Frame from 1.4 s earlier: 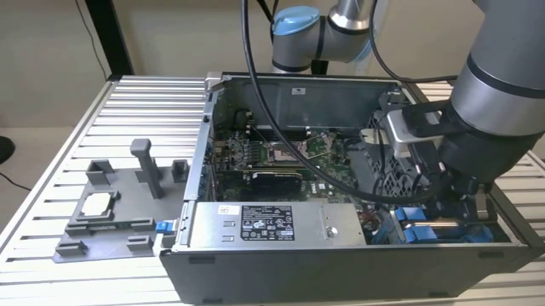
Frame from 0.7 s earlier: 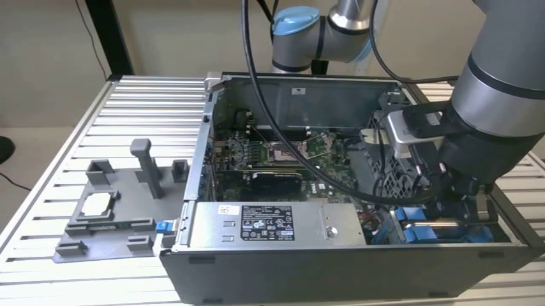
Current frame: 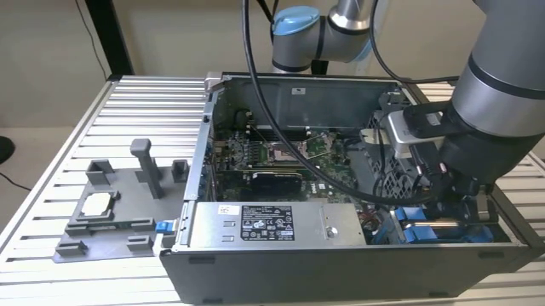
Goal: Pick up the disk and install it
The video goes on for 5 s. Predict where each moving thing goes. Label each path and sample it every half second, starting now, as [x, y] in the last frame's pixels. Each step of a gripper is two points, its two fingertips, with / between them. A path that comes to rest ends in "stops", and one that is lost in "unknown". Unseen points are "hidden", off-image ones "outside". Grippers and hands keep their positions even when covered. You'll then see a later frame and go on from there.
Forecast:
gripper: [437, 205]/[437, 205] [437, 205]/[437, 205] [437, 206]/[437, 206] [436, 207]/[436, 207] [435, 210]/[435, 210] [434, 211]/[434, 211] [434, 211]/[434, 211] [425, 180]/[449, 236] [430, 175]/[454, 231] [437, 164]/[464, 222] [438, 163]/[465, 221]

